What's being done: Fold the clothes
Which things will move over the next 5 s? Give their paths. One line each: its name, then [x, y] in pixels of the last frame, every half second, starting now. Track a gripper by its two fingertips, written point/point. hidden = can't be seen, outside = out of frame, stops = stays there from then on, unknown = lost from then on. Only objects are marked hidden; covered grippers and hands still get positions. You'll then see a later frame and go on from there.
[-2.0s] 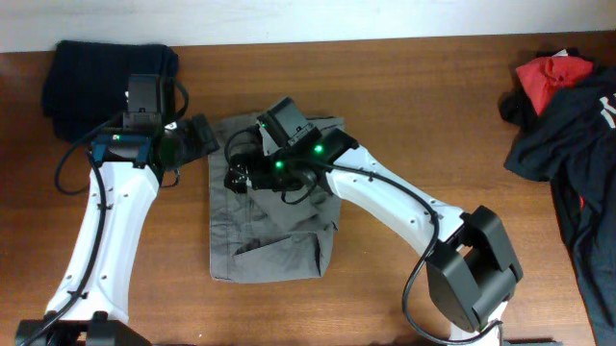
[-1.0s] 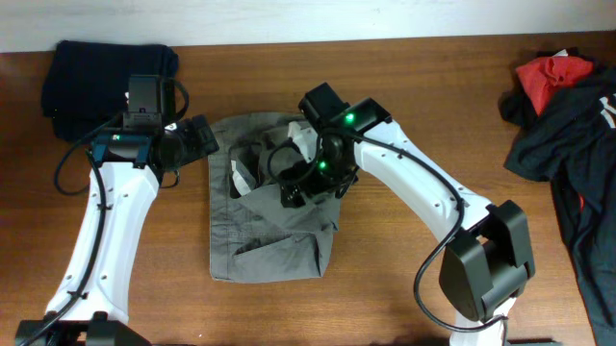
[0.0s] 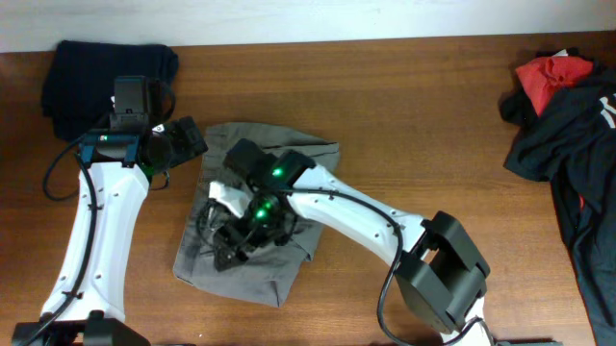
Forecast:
grey shorts: [258, 211] [258, 211] [258, 211] [258, 211] [258, 211] [258, 211] [258, 211] [256, 211] [245, 202] [235, 199] [228, 199]
robot's left gripper: [146, 163]/[192, 140] [160, 164]/[197, 147] [218, 176]/[253, 168] [208, 177]/[246, 170] [221, 155]/[264, 154] [239, 168]/[277, 170] [257, 174]/[278, 177] [262, 170]/[262, 170] [253, 143]/[253, 143] [228, 144]/[228, 144] [206, 156]/[207, 156]
robot's right gripper: [216, 270]/[240, 252] [310, 147]/[349, 143] [325, 140]/[366, 139] [336, 134]/[378, 136] [336, 134]/[378, 136] [337, 137]/[379, 138] [337, 138]/[379, 138] [337, 138]/[379, 138] [338, 138]/[379, 138] [338, 138]/[379, 138] [323, 145]/[365, 142]

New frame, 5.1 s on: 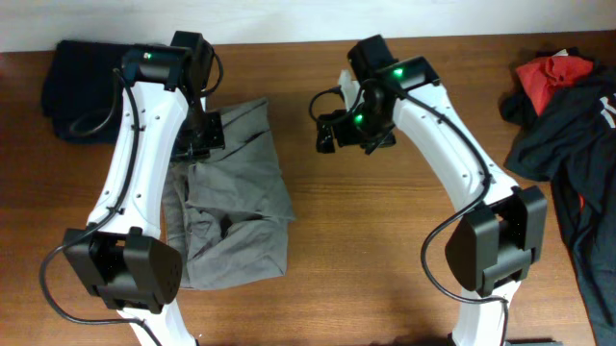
grey shorts: [226, 199] [220, 200] [211, 204] [207, 206] stops
robot's left gripper: [199, 161]/[200, 161] [188, 174]/[191, 173] [170, 196]/[173, 195] [136, 190]/[179, 179] [201, 142]/[204, 141] [225, 172]/[225, 172] [196, 187]/[196, 187] [191, 184]/[191, 184] [216, 217]/[216, 217] [210, 218]/[210, 218] [203, 146]/[204, 146]
robot's right gripper: [318, 149]/[359, 145] [306, 152]/[347, 148] [303, 151]/[344, 147] stops

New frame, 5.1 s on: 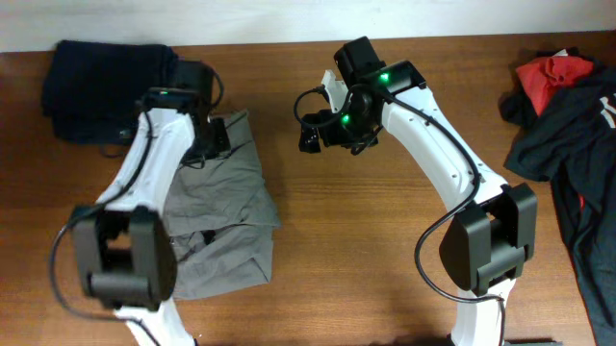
grey shorts: [205, 206] [205, 206] [205, 206] [205, 206] [200, 208] [242, 183] [290, 168] [303, 165] stops
robot's left gripper: [207, 153]/[210, 152] [193, 161]/[200, 159] [120, 146]/[168, 123] [98, 158]/[143, 129] [99, 159]/[143, 130] [103, 159]/[147, 130] [110, 154]/[154, 125] [120, 146]/[163, 118] stops
robot's right gripper: [301, 148]/[340, 144] [300, 147]/[339, 143] [260, 169]/[294, 164] [238, 190]/[269, 187] [234, 202]/[249, 201] [288, 168]/[288, 168] [345, 161]/[345, 161] [352, 130]/[390, 139] [278, 147]/[319, 143] [272, 174]/[297, 166] [286, 171]/[286, 171]

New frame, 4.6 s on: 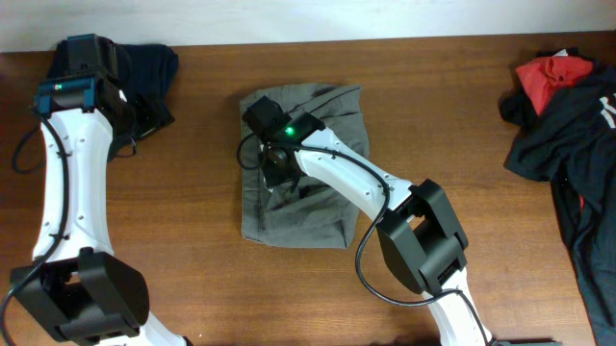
grey shorts: [304, 165] [304, 165] [293, 171] [295, 171] [295, 171] [295, 171] [295, 171] [295, 171] [295, 171] [291, 169] [284, 161]
robot's left gripper: [120, 148]/[163, 120] [120, 149]/[163, 121] [120, 149]/[163, 121] [120, 153]/[164, 125] [158, 141]/[202, 121] [196, 162]/[234, 147] [268, 172]/[268, 172] [307, 177]/[307, 177] [315, 198]/[315, 198] [280, 219]/[281, 219] [233, 172]/[242, 170]
robot's right gripper: [277, 173]/[292, 168] [284, 173]/[284, 173] [251, 182]/[257, 180] [270, 179]/[306, 171] [365, 95]/[411, 95] [355, 95]/[392, 90] [343, 60]/[362, 55] [329, 75]/[339, 73] [324, 75]/[330, 74] [332, 103]/[336, 103] [364, 135]/[364, 135]

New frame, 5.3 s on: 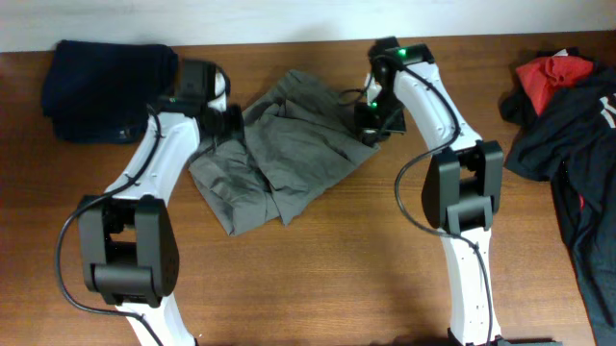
grey shorts: [281, 152] [281, 152] [281, 152] [278, 153] [275, 154] [274, 154] [274, 154] [269, 150] [258, 139] stops
robot's left gripper: [222, 125]/[242, 122] [252, 132]/[276, 130] [292, 168]/[292, 168] [247, 160]/[247, 160] [228, 129]/[228, 129] [241, 132]/[241, 132] [278, 156]/[278, 156] [263, 163]/[263, 163] [247, 151]/[247, 151] [172, 124]/[215, 116] [172, 138]/[208, 129]
robot's right gripper: [363, 142]/[363, 142] [385, 76]/[404, 79] [354, 123]/[354, 123] [359, 151]/[359, 152] [350, 149]/[350, 149] [369, 96]/[370, 96] [347, 119]/[347, 119] [330, 156]/[331, 156] [346, 153]/[347, 153] [355, 134]/[395, 139] [355, 136]/[395, 140]

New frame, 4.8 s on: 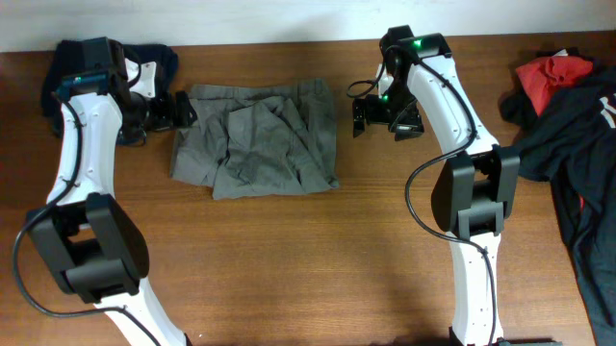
grey shorts: [258, 139] [258, 139] [259, 139] [264, 140] [283, 141] [299, 135] [288, 116] [253, 91] [215, 78] [195, 67] [194, 67]
robot's left gripper: [158, 126]/[197, 117] [168, 145]/[204, 135] [183, 154]/[215, 143] [206, 152]/[234, 144] [224, 153]/[251, 149] [269, 151]/[269, 151] [248, 116]/[248, 116] [199, 79]/[199, 79] [157, 73]/[157, 73] [133, 45]/[134, 45] [134, 48]/[134, 48]
robot's right gripper: [355, 135]/[395, 138] [356, 138]/[396, 141] [355, 138]/[395, 140] [347, 136]/[387, 137] [329, 137]/[368, 135] [323, 139]/[362, 137] [329, 141]/[368, 140] [351, 147]/[391, 150] stops

